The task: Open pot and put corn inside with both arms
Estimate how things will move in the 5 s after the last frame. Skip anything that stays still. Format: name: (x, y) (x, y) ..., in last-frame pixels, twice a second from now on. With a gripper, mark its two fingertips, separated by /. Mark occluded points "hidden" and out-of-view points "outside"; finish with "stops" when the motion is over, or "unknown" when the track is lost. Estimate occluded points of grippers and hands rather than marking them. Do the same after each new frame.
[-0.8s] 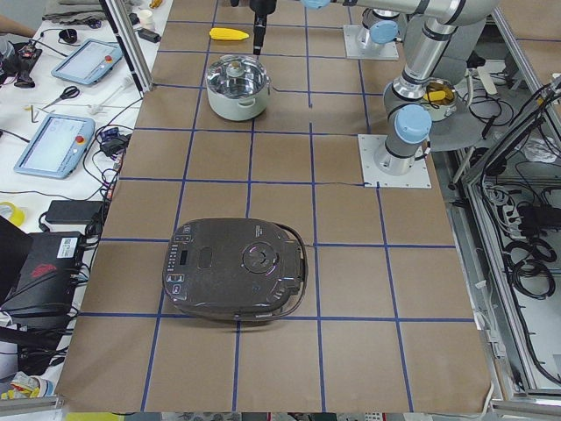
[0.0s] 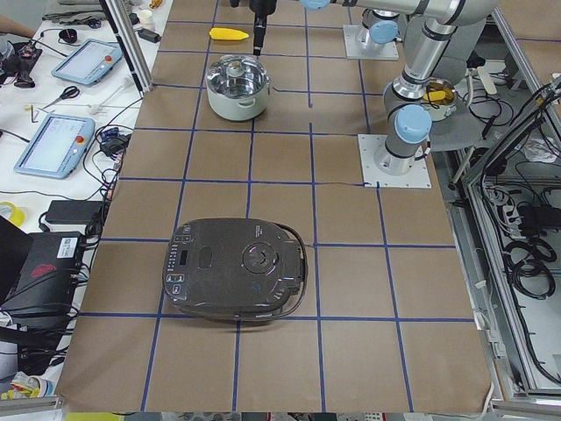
glass pot lid: (237, 75) (237, 75) (237, 75) (237, 75) (237, 75) (237, 75) (237, 75) (237, 75) (237, 75) (235, 72) (226, 68)
right gripper: (257, 55)/(258, 49) (258, 56)/(258, 50) (258, 57)/(259, 51) (255, 57)/(256, 51) (247, 56)/(248, 49) (242, 60)/(243, 54) (238, 66)/(238, 59) (233, 72)/(234, 65) (233, 71)/(233, 67) (231, 69)/(232, 64) (224, 64)/(224, 60)

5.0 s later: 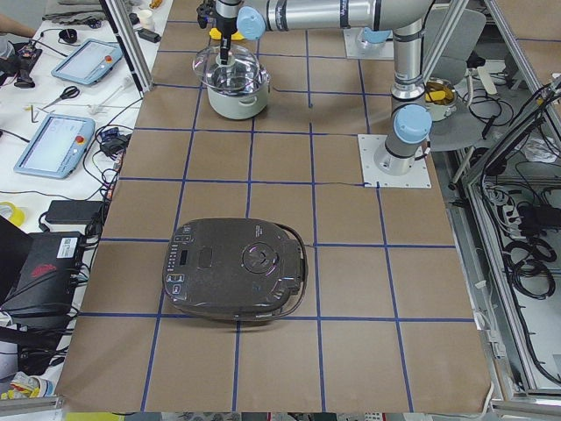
glass pot lid: (226, 68) (216, 88) (214, 127) (222, 148) (230, 169) (234, 178) stops
yellow corn cob: (229, 34) (229, 33) (227, 26) (224, 36) (221, 46) (227, 61) (234, 76) (235, 82) (235, 87) stops
right gripper: (224, 64)/(224, 60) (214, 87)/(215, 81) (210, 127)/(211, 121) (218, 147)/(219, 141) (227, 167)/(228, 161) (228, 173)/(229, 165) (229, 154)/(230, 145) (239, 119)/(240, 110) (247, 89)/(248, 81) (252, 79)/(253, 72) (257, 70)/(257, 62)
left gripper: outside (227, 36)/(228, 31) (225, 29)/(226, 24) (222, 39)/(223, 34) (219, 49)/(220, 43) (224, 64)/(225, 58) (231, 70)/(232, 64) (230, 59)/(231, 52) (230, 50)/(231, 43) outside outside

